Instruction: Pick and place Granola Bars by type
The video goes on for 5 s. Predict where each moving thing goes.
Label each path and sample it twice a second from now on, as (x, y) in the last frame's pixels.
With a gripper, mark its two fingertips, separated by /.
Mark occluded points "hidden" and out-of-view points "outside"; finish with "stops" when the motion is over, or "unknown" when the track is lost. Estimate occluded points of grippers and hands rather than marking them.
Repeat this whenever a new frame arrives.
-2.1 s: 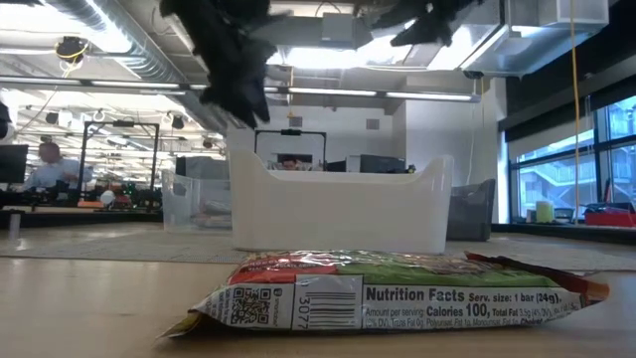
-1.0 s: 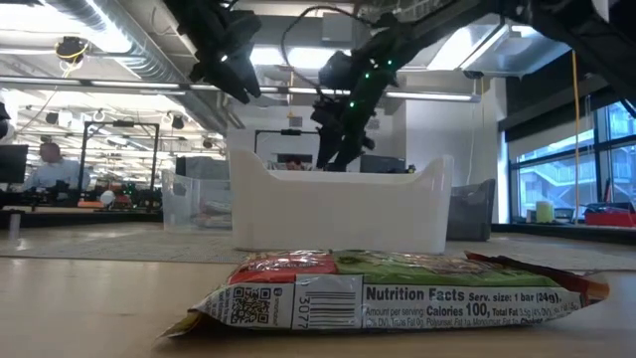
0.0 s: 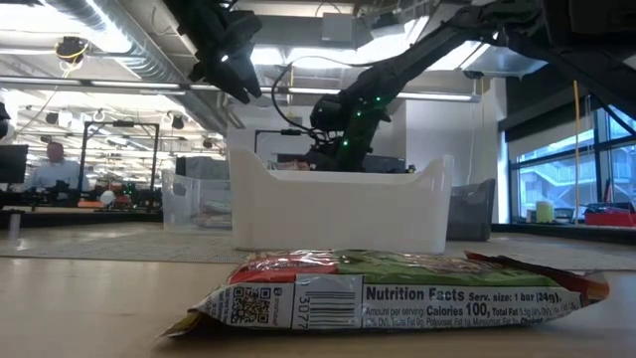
robot's right gripper: (316, 207)/(337, 213) (314, 220)/(335, 226) (314, 220)/(329, 225) (315, 220)/(327, 224) (320, 222)/(326, 224) (320, 222)/(328, 225) (315, 218)/(325, 223) (314, 218)/(323, 223) stops

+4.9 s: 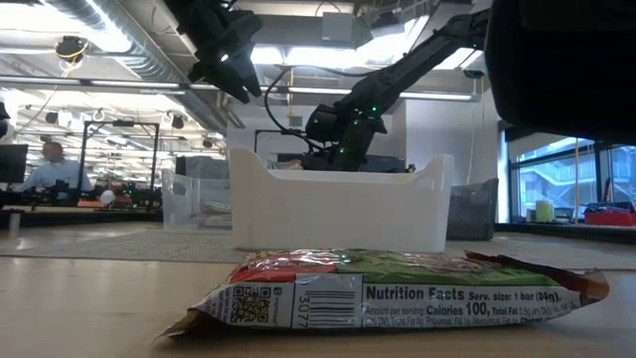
robot's right gripper: (315, 218)/(320, 221) (315, 218)/(320, 221) (316, 217)/(316, 217) (309, 195)/(309, 195) (305, 175)/(305, 176) (295, 170)/(303, 175) (296, 188)/(311, 195) (304, 210)/(320, 215) (302, 219)/(319, 226) (298, 217)/(314, 225) (318, 228)/(327, 228)

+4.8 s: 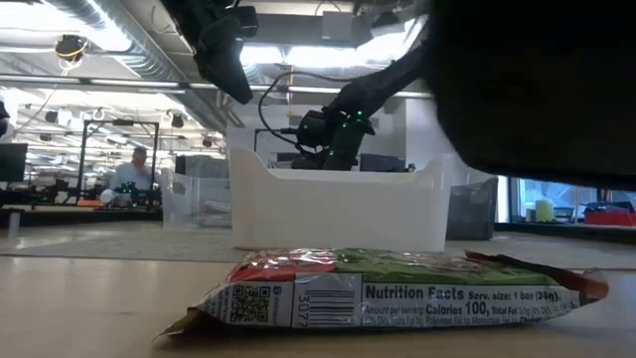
silvery wrapped granola bar: hidden hidden hidden hidden (322, 136) (333, 106) (322, 102) hidden hidden hidden hidden
robot's left gripper: (247, 105)/(250, 101) (246, 105)/(250, 102) (246, 105)/(250, 102) (246, 105)/(250, 102) (245, 106)/(247, 103) (244, 106)/(248, 103) (242, 107)/(251, 101) (259, 87)/(265, 75) (277, 56)/(281, 39) stops
robot's right gripper: (305, 221)/(317, 226) (333, 231)/(339, 230) (335, 231)/(338, 230) (325, 215)/(328, 215) (324, 152)/(328, 153) (352, 115)/(354, 119) (351, 85)/(349, 92) (369, 188)/(366, 187) (378, 220)/(375, 218) (356, 195)/(350, 194) (353, 133)/(343, 140)

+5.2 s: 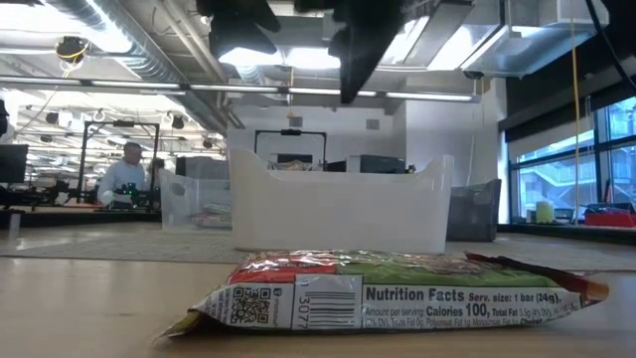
robot's left gripper: (276, 52)/(279, 33) (272, 31)/(271, 5) (287, 1)/outside (323, 8)/outside (337, 87)/(334, 44) (358, 53)/outside outside (454, 118)/(519, 59) (358, 227)/(371, 246) (333, 288)/(337, 337) (332, 294)/(333, 327)
robot's right gripper: (357, 94)/(349, 107) (420, 47)/(413, 58) (488, 32)/(478, 51) (501, 9)/(488, 36) (503, 18)/(491, 47) (505, 25)/(492, 52) (505, 25)/(492, 52) (510, 39)/(500, 65) (510, 46)/(500, 71) (508, 57)/(498, 79) (507, 60)/(497, 82)

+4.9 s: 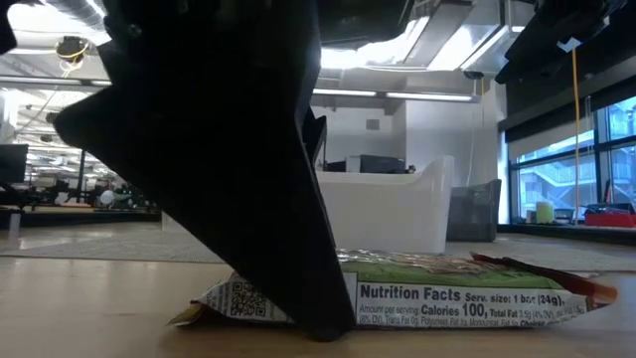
red and green granola bar: (393, 290) (395, 288) (366, 281) hidden hidden hidden hidden (248, 157) (238, 182) (230, 204) (228, 209)
robot's left gripper: (332, 293)/(334, 328) (331, 297)/(331, 321) (319, 282)/(316, 298) (335, 48)/(336, 22) (246, 52)/(247, 50) (227, 132)/(228, 134) (235, 149)/(236, 151) (240, 153)/(240, 154) (235, 189)/(234, 190) (237, 195)/(236, 197) (249, 166)/(248, 164)
robot's right gripper: (507, 60)/(497, 82) (507, 60)/(497, 82) (508, 59)/(498, 82) (508, 59)/(498, 82) (515, 56)/(503, 81) (515, 57)/(503, 81) (515, 56)/(504, 82) (514, 56)/(503, 81) (497, 60)/(488, 78) (487, 47)/(478, 67) (482, 45)/(479, 70)

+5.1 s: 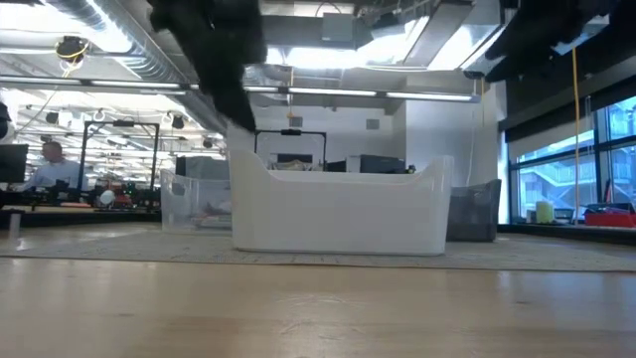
robot's left gripper: (255, 139)/(254, 132) (212, 65)/(208, 46) (185, 85)/(181, 64) (183, 121)/(181, 103) (173, 120)/(172, 105) stops
robot's right gripper: (485, 55)/(484, 78) (497, 16)/(488, 45) (515, 46)/(502, 74) (515, 60)/(505, 86) (512, 80)/(506, 102) (505, 86)/(496, 108) stops

